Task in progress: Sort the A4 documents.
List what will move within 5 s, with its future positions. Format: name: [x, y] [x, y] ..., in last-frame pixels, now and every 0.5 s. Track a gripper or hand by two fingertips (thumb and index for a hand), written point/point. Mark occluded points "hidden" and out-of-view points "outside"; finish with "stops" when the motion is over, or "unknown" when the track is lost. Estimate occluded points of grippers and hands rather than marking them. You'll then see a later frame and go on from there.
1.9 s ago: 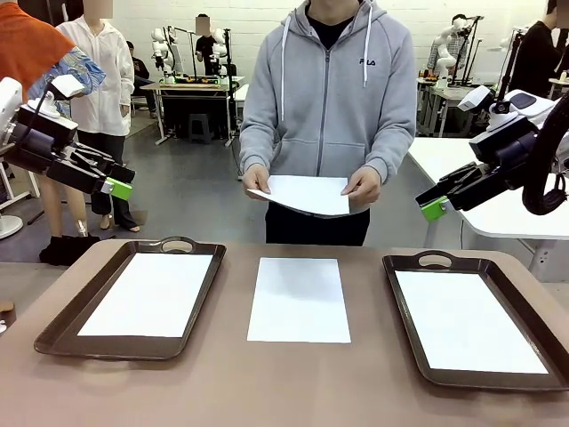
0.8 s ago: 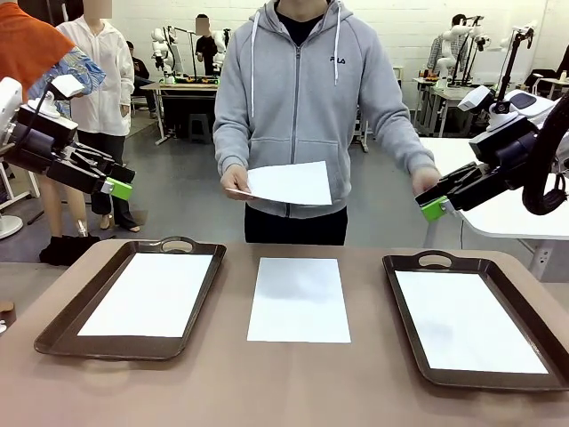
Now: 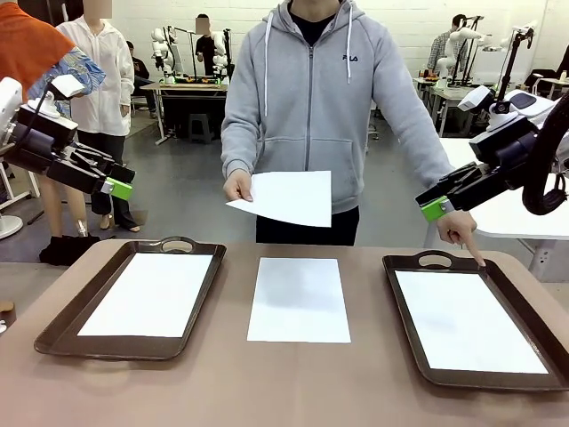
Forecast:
hand on the right: [449, 240]/[485, 266] [451, 246]/[485, 273] [446, 240]/[482, 265] [446, 238]/[481, 261] [445, 236]/[481, 256] [446, 235]/[483, 255] [447, 235]/[484, 254] [446, 235]/[483, 254] stops
robot's right gripper: [418, 204]/[423, 214] [418, 204]/[423, 214] [418, 204]/[423, 214] [418, 204]/[423, 214] [417, 205]/[421, 215] [392, 193]/[389, 190] [363, 194]/[355, 175] [336, 200]/[327, 175] [319, 202]/[312, 174] [309, 202]/[304, 171] [300, 201]/[297, 181]

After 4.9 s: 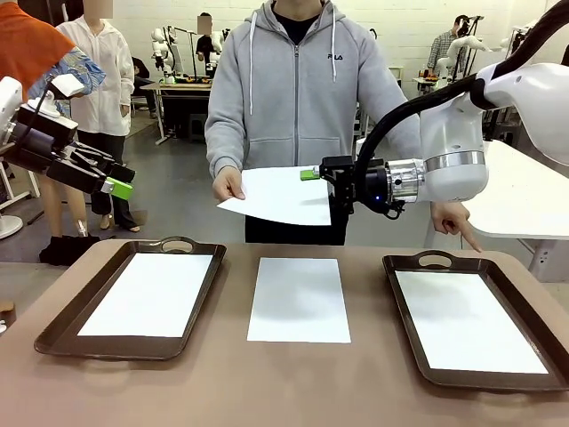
white A4 sheet: [282, 196] [281, 194] [281, 191] [281, 191] [280, 193] [279, 196] [287, 198] [309, 197] [335, 202] [381, 226] [427, 251]
hand on the left: [244, 198]/[235, 202] [244, 198]/[234, 202] [244, 198]/[234, 202] [244, 197]/[234, 202] [240, 200]/[235, 206] [236, 194]/[233, 199] [234, 198]/[233, 201] [237, 222]/[238, 222] [239, 241]/[243, 238] stops
robot's right gripper: [301, 202]/[298, 179] [300, 196]/[299, 185] [301, 190]/[301, 188] [301, 190]/[301, 190] [300, 190]/[300, 190] [301, 190]/[300, 190] [301, 190]/[301, 190] [305, 186]/[305, 185] [351, 186]/[351, 186] [424, 180]/[424, 180] [444, 223]/[444, 222]

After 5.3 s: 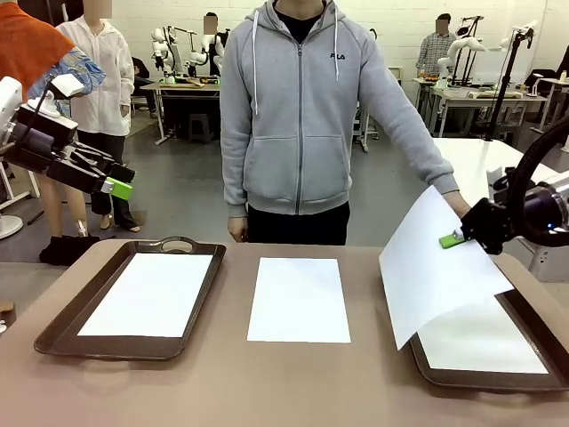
white A4 sheet: [433, 268] [442, 299] [450, 307] [457, 310] [460, 312] [463, 314] stops
hand on the right: [448, 228]/[482, 246] [448, 224]/[481, 239] [449, 222]/[485, 239] [450, 222]/[487, 239] [450, 222]/[486, 240] [448, 224]/[483, 242] [447, 225]/[483, 244] [446, 224]/[481, 243] [446, 221]/[474, 240] [369, 228]/[379, 237] [349, 231]/[354, 238]
robot's right gripper: [441, 246]/[441, 246] [451, 278]/[451, 278] [464, 294]/[464, 293] [475, 297]/[475, 297] [478, 304]/[478, 304] [483, 307]/[483, 306] [491, 307]/[477, 301] [506, 305]/[476, 292] [514, 304]/[479, 290] stops

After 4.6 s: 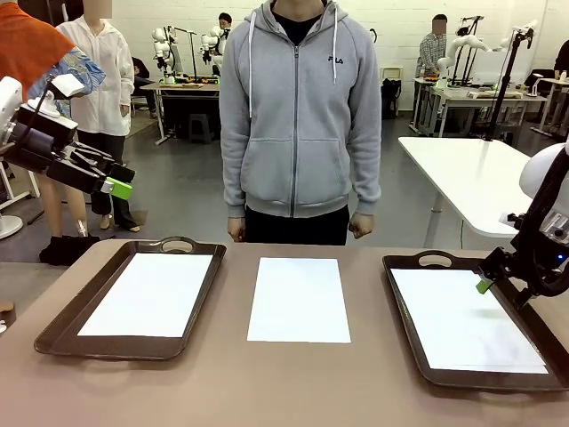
robot's right gripper: [516, 305]/[480, 292] [516, 305]/[480, 292] [516, 305]/[480, 292] [516, 305]/[480, 292] [516, 305]/[480, 292] outside/[540, 244] outside/[554, 199] [553, 185]/[544, 192] [501, 198]/[495, 206] [513, 192]/[508, 201] [517, 194]/[514, 202]

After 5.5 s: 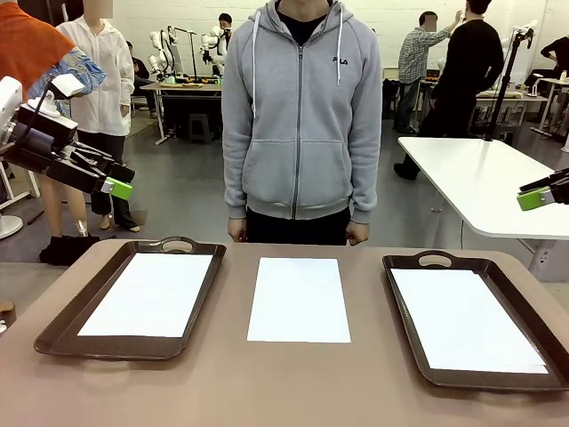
white A4 sheet: [299, 299] [299, 299] [300, 299] [301, 298] [302, 298] [306, 233] [309, 210] [305, 202] [308, 198] [309, 198] [311, 195]
hand on the left: [237, 242]/[243, 239] [238, 242]/[243, 239] [246, 249]/[248, 248] [256, 258]/[254, 259] [266, 267]/[260, 270] [265, 221]/[256, 224] [271, 200]/[262, 203] [274, 194]/[264, 197] [248, 149]/[245, 152] [203, 112]/[189, 95] [184, 219]/[164, 241]
hand on the right: [347, 237]/[352, 245] [347, 237]/[352, 245] [343, 244]/[348, 254] [339, 252]/[343, 265] [334, 261]/[339, 276] [340, 229]/[349, 240] [340, 210]/[351, 213] [341, 204]/[354, 206] [344, 203]/[357, 207] [345, 203]/[358, 206] [347, 199]/[360, 203]

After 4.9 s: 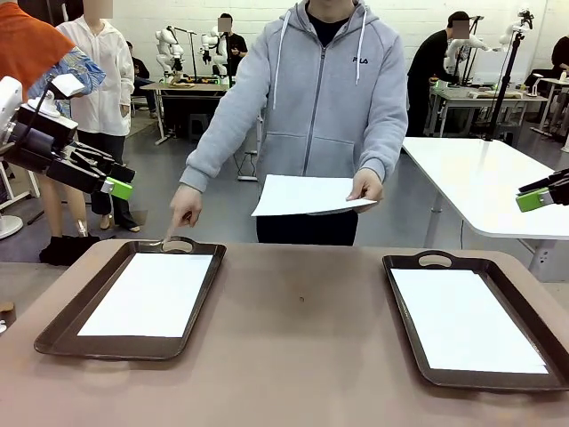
white A4 sheet: [311, 195] [312, 195] [315, 193] [316, 191] [314, 189] [311, 186] [308, 183] stops
hand on the left: [184, 220]/[164, 242] [184, 216]/[164, 236] [183, 218]/[161, 239] [179, 221]/[159, 241] [176, 222]/[156, 242] stops
hand on the right: [347, 199]/[360, 203] [349, 200]/[362, 203] [351, 197]/[364, 201] [351, 195]/[364, 198] [348, 193]/[362, 196] [345, 191]/[359, 194] [343, 189]/[357, 193] [343, 190]/[357, 194] [342, 189]/[357, 192] stops
robot's left gripper: [131, 194]/[135, 179] [131, 194]/[135, 179] [131, 194]/[135, 179] [131, 194]/[135, 179] [134, 185]/[137, 173] [147, 167]/[146, 170] [184, 162]/[182, 180] [218, 163]/[212, 189] [242, 170]/[237, 202] [254, 167]/[252, 201] [264, 164]/[264, 199]

